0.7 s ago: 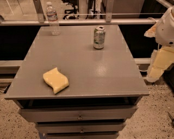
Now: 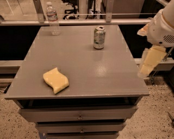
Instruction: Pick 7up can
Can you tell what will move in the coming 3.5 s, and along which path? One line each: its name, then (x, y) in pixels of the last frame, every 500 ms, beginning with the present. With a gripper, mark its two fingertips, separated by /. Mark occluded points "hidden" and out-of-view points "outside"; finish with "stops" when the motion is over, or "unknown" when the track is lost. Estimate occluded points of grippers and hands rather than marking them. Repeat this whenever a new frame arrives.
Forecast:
robot gripper: (141, 76)/(138, 33) (127, 67)/(130, 30) (114, 59)/(122, 27) (104, 50)/(116, 26) (98, 47)/(112, 26) (94, 44)/(107, 28) (91, 43)/(102, 30) (92, 40)/(98, 31)

